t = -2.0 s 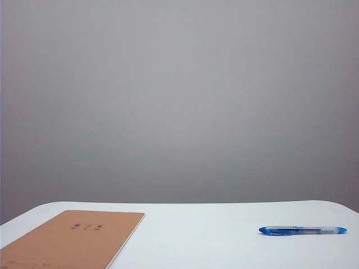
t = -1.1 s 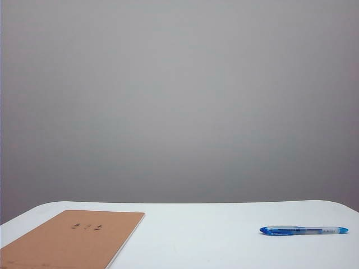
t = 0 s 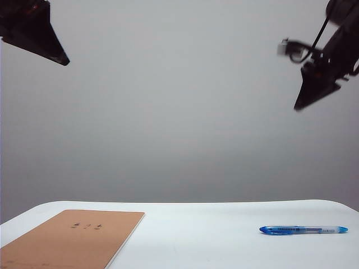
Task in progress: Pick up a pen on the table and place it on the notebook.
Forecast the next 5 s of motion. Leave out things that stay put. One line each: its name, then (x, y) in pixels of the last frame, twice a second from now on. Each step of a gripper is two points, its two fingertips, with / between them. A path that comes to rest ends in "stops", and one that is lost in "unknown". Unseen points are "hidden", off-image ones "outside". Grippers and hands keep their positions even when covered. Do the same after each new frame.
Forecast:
blue pen: (303, 230) (303, 230) (303, 230) (303, 230) (302, 230) (300, 228) (301, 227) (246, 162) (120, 120) (93, 181) (80, 233)
robot's left gripper: (70, 66)/(70, 66) (88, 90)/(88, 90) (99, 102)/(99, 102) (103, 100)/(103, 100) (104, 99)/(104, 99) (105, 98)/(105, 98) (105, 98)/(105, 98) (81, 65)/(81, 65) (18, 16)/(18, 16) (1, 26)/(1, 26) (3, 26)/(3, 26)
robot's right gripper: (295, 106)/(296, 106) (307, 176)/(308, 174) (307, 199)/(293, 186) (314, 218)/(299, 205) (311, 230)/(301, 219) (310, 239)/(305, 231) (305, 234)/(305, 232) (252, 166)/(253, 165) (111, 122)/(114, 123) (91, 183)/(94, 183) (74, 236)/(77, 235)

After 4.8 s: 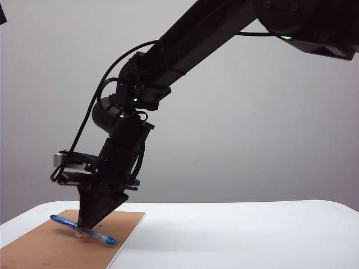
blue pen: (83, 230) (75, 239) stops
robot's left gripper: (3, 25)/(3, 25) (1, 27)/(1, 27) outside outside outside outside outside outside outside outside outside
robot's right gripper: (78, 232)/(82, 231) (61, 238)/(84, 234) (68, 174)/(91, 176) (159, 35)/(161, 36) outside outside outside outside outside outside outside

